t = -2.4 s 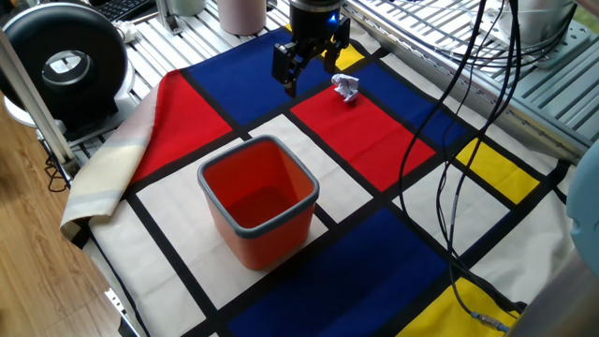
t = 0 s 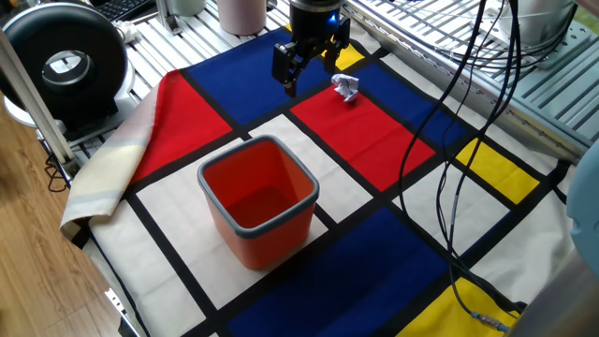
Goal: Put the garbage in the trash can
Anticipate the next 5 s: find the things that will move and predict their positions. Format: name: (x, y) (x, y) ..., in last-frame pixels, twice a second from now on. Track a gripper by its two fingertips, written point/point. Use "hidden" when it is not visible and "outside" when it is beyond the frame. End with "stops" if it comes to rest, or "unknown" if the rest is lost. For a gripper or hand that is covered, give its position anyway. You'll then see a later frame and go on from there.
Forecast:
gripper: (292, 96)/(328, 75) (292, 96)/(327, 75) (292, 96)/(328, 75) (305, 93)/(306, 93) (299, 95)/(299, 95) (300, 96)/(300, 96) (303, 98)/(303, 98) stops

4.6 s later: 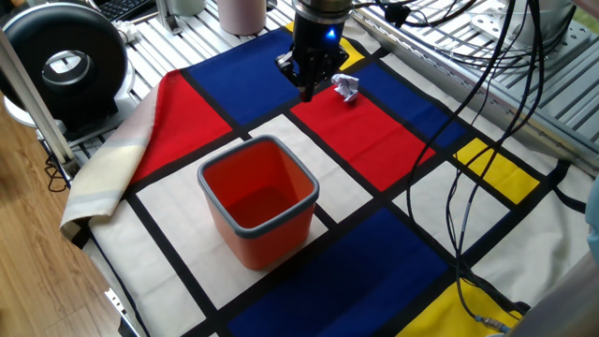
gripper: (304, 100)/(305, 100) (302, 100)/(303, 100) (304, 102)/(305, 102) (312, 101)/(312, 101) (321, 91)/(322, 91) (333, 89)/(333, 89) (352, 77)/(353, 77) (358, 75)/(358, 74) stops

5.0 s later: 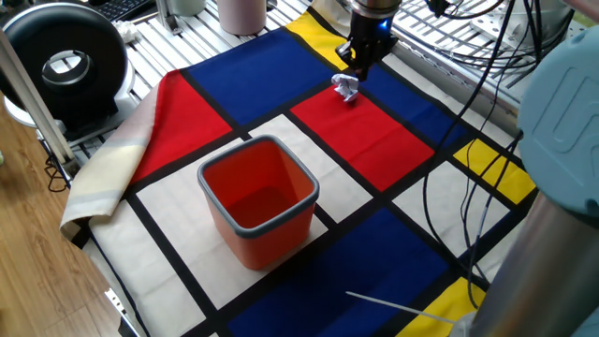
gripper: (362, 72)/(362, 72) (357, 72)/(358, 71) (350, 74)/(357, 70) (356, 78)/(368, 67) (358, 81)/(373, 66) (355, 81)/(371, 66) (344, 80)/(360, 65) (337, 81)/(352, 66) (333, 85)/(348, 70) (334, 89)/(349, 74) (337, 93)/(351, 78)

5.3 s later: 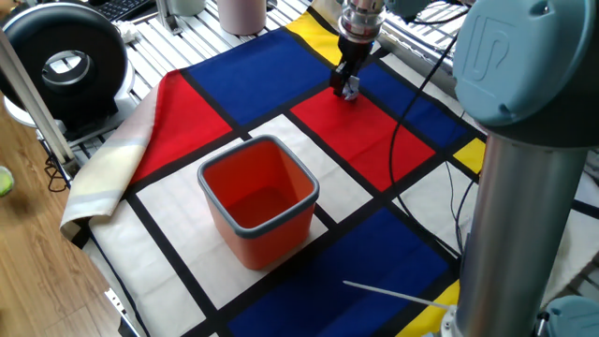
crumpled white paper ball: (348, 88) (348, 88) (350, 80) (349, 73) (348, 65) (350, 59) (351, 58) (353, 56) (353, 56) (346, 73) (339, 84)
gripper: (338, 95)/(351, 80) (342, 93)/(349, 85) (347, 84)/(350, 81) (346, 75)/(346, 74) (346, 68)/(346, 67) (348, 62)/(348, 62) (349, 61)/(350, 60) (348, 64)/(349, 64) (341, 77)/(341, 77) (340, 86)/(340, 86) (335, 88)/(335, 88)

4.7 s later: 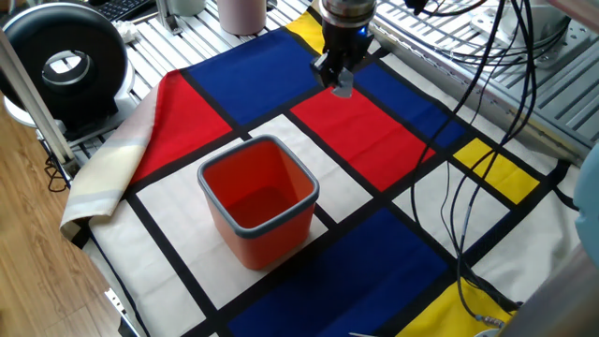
crumpled white paper ball: (342, 84) (332, 87) (315, 92) (309, 95) (291, 113) (279, 120) (279, 120) (275, 123) (262, 129) (262, 129) (241, 147)
gripper: (338, 87)/(339, 87) (333, 89)/(334, 88) (321, 92)/(322, 92) (297, 107)/(298, 107) (291, 117)/(292, 117) (278, 124)/(278, 124) (275, 124)/(275, 124) (277, 124)/(278, 124) (266, 129)/(266, 129) (249, 141)/(250, 141) (246, 147)/(246, 147)

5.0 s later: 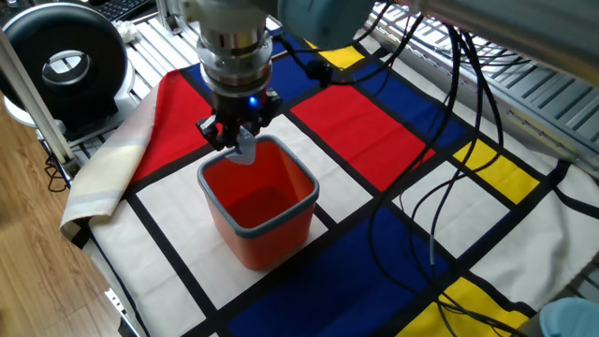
crumpled white paper ball: (241, 147) (239, 152) (238, 156) (241, 159) (244, 163) (245, 164) (248, 168) (248, 168) (248, 168) (262, 224) (262, 224)
gripper: (245, 148)/(245, 148) (241, 154)/(241, 154) (240, 158)/(241, 158) (244, 159)/(245, 159) (246, 164)/(247, 164) (247, 168)/(248, 167) (247, 172)/(253, 168) (243, 182)/(266, 166) (249, 187)/(269, 171) (260, 175)/(261, 175) (271, 160)/(272, 160)

